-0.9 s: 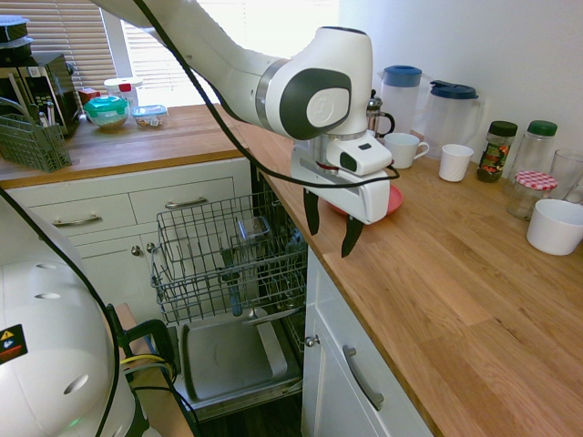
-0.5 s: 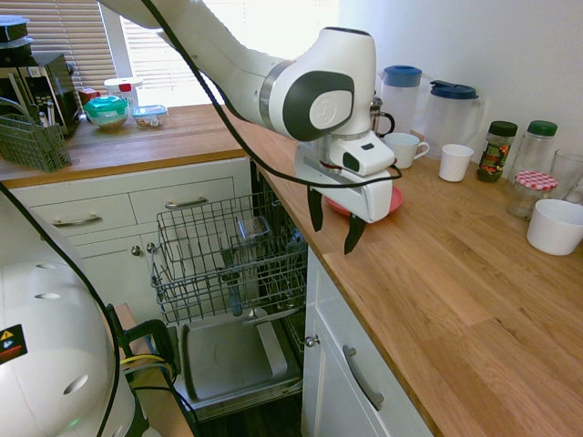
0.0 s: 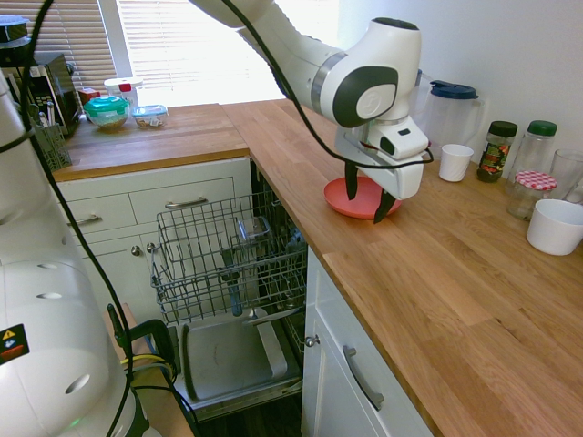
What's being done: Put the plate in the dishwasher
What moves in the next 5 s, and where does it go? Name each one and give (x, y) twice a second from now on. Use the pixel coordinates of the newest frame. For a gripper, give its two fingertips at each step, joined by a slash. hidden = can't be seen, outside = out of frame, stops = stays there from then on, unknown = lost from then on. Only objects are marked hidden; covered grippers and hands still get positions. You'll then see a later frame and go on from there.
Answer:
red plate: (363, 198) (363, 198) (363, 198) (363, 198) (364, 193) (367, 177) (370, 161) (325, 159) (278, 161) (249, 165) (224, 174)
gripper: (377, 221)/(352, 199) (389, 218)/(372, 194) (391, 226)/(377, 201) (394, 225)/(381, 205) (400, 221)/(393, 211) (405, 210)/(402, 205) (409, 157)/(409, 157) (339, 122)/(339, 122) (304, 125)/(304, 125) (270, 127)/(270, 127) (221, 138)/(221, 138)

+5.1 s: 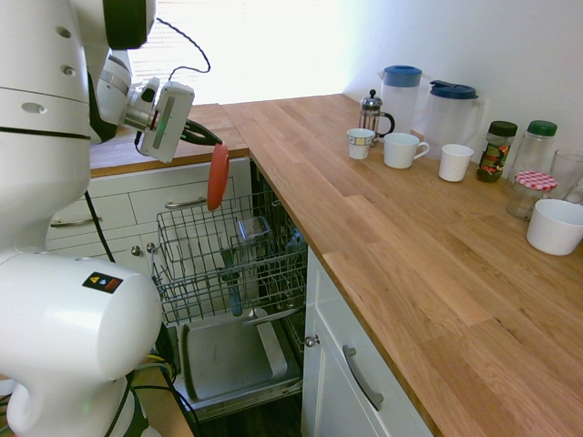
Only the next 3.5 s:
red plate: (218, 177) (217, 194) (212, 202) (209, 214) (210, 221) (213, 232) stops
gripper: (219, 144)/(219, 144) (211, 165)/(211, 165) (207, 173)/(207, 173) (202, 183)/(202, 183) (204, 193)/(204, 193) (206, 204)/(206, 204) (206, 204)/(206, 204) (204, 199)/(202, 207)

